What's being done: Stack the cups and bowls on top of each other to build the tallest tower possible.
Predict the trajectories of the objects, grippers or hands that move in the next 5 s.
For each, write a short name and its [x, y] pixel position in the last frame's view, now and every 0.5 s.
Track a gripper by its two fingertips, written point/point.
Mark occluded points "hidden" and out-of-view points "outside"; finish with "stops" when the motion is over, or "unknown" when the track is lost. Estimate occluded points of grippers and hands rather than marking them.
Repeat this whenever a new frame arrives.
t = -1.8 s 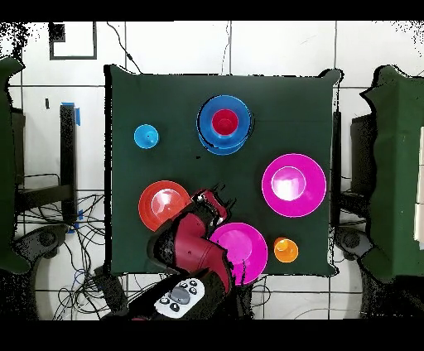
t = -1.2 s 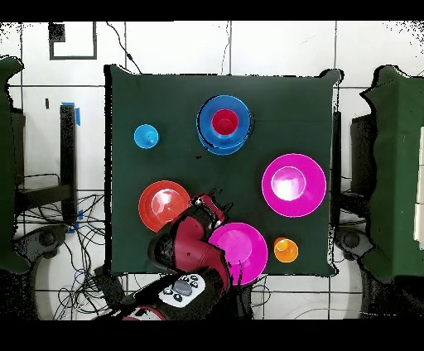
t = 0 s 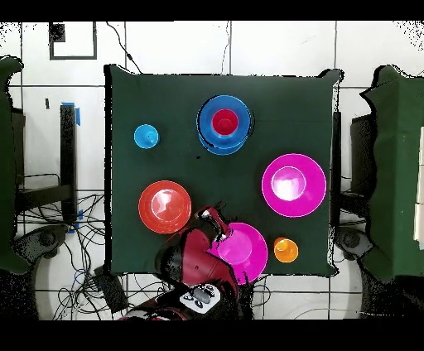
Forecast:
magenta bowl: [237, 254] [237, 254] [238, 261] [238, 266] stops
gripper: [225, 203]/[232, 213] [227, 207]/[234, 217] [225, 214]/[232, 224] [221, 218]/[229, 227] [219, 210]/[226, 220] [216, 209]/[223, 220] [216, 213]/[223, 223] [218, 218]/[226, 229] [223, 225]/[230, 236] [229, 229]/[236, 239] [229, 233]/[236, 243]

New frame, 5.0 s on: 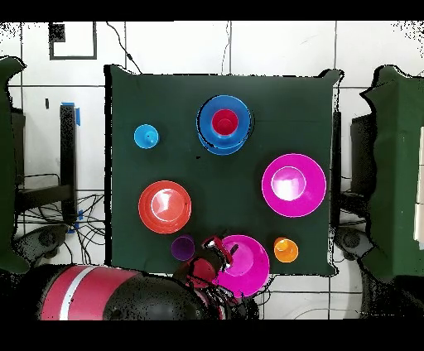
magenta bowl: [238, 266] [239, 268] [240, 267] [232, 267] [220, 273] [217, 272] [232, 254] [244, 222] [244, 191] [237, 166] [232, 156]
gripper: [229, 233]/[236, 243] [229, 236]/[232, 241] [231, 240]/[231, 241] [225, 242]/[225, 242] [210, 250]/[210, 250] [202, 245]/[202, 245] [212, 219]/[212, 219] [222, 182]/[222, 182] [216, 146]/[216, 146] [208, 132]/[208, 132] [205, 125]/[205, 125]

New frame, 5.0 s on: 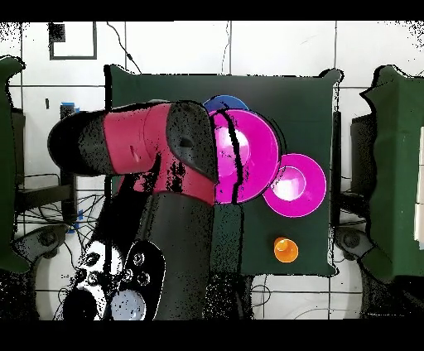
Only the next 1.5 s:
magenta bowl: [232, 156] [231, 147] [228, 128] [229, 116]
gripper: [206, 125]/[206, 125] [206, 117]/[206, 117] [202, 97]/[202, 97] [205, 86]/[205, 86]

